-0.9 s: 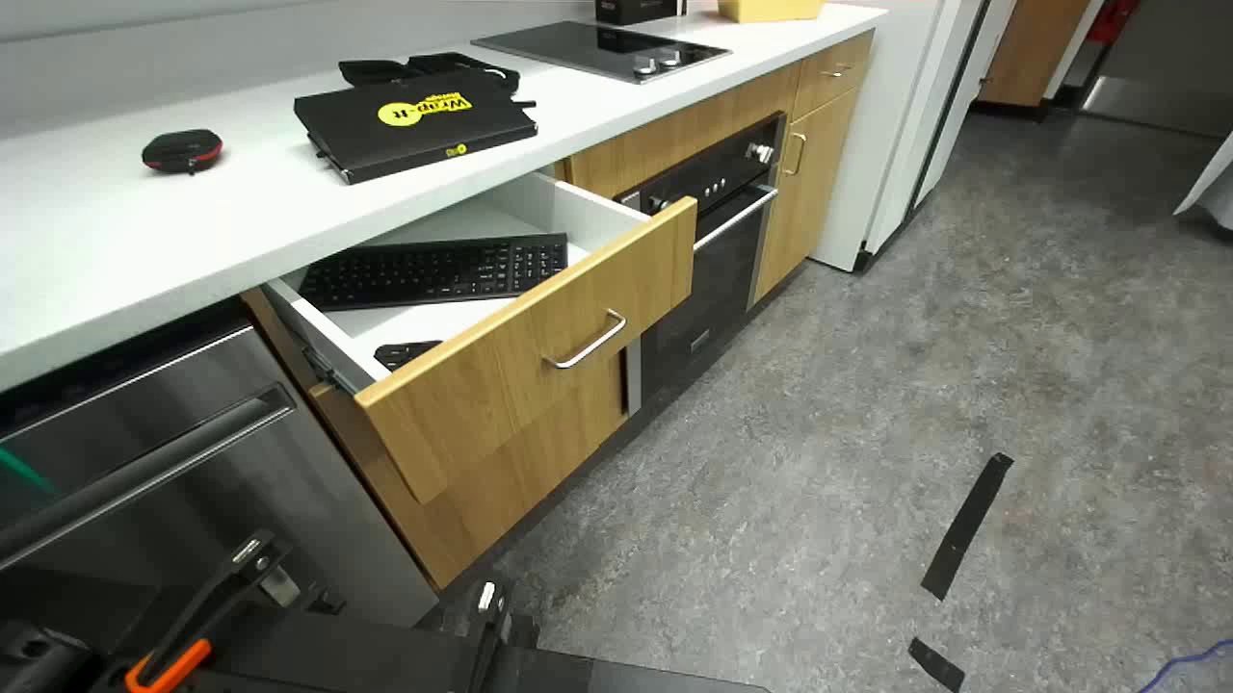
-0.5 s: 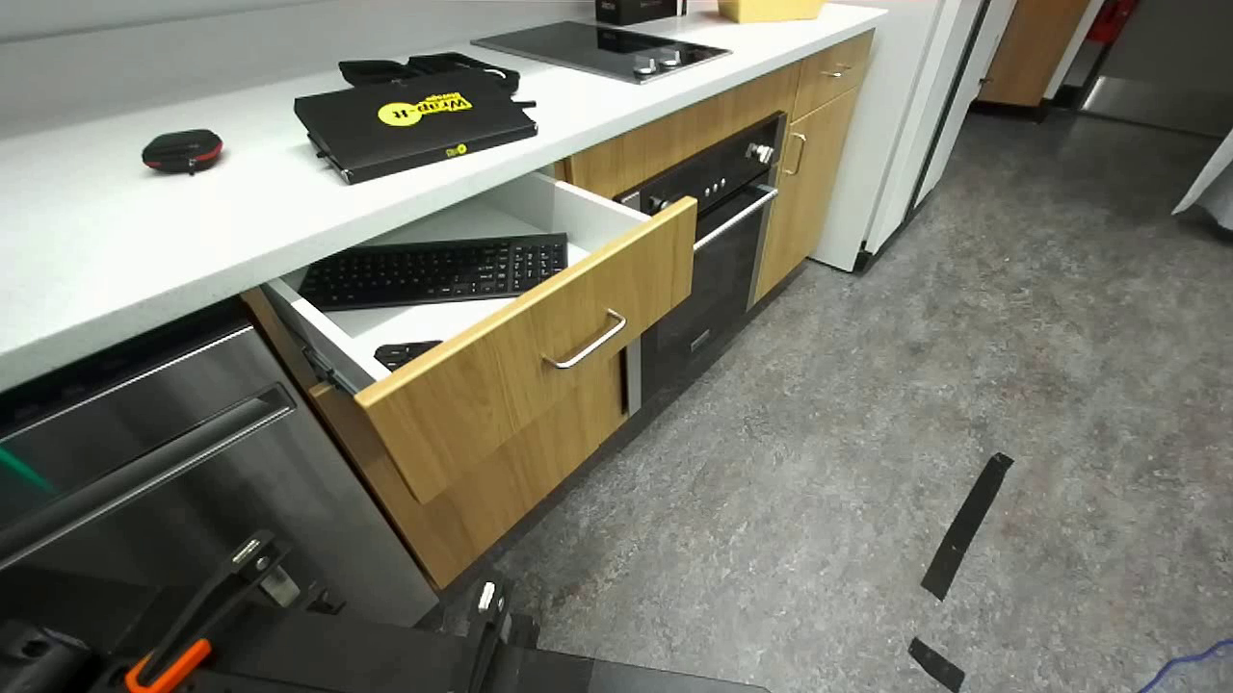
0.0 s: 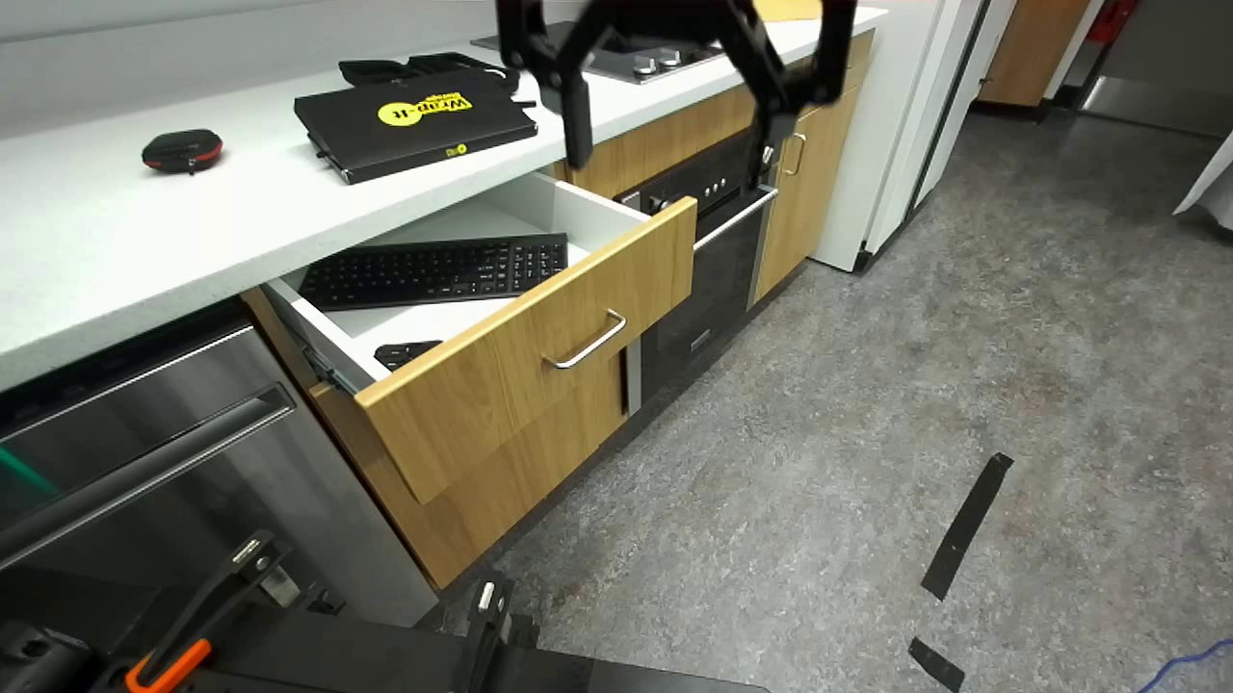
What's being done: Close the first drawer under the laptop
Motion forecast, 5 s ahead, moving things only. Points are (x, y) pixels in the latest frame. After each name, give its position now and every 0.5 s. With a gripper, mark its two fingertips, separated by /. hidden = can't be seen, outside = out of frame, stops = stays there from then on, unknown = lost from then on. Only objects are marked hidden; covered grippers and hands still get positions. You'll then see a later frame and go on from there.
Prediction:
wooden drawer with metal handle: (497, 323) (497, 323) (497, 323) (497, 323) (476, 310) (434, 282) (413, 268) (405, 262) (401, 260) stops
gripper: (748, 182)/(588, 161) (781, 314)/(646, 278) (748, 334)/(635, 295) (719, 353)/(645, 324) (689, 343)/(629, 321) (614, 296)/(557, 273) (556, 261)/(500, 237) (550, 269)/(493, 241) (561, 299)/(508, 269) (567, 304)/(514, 273) (551, 308)/(500, 276)

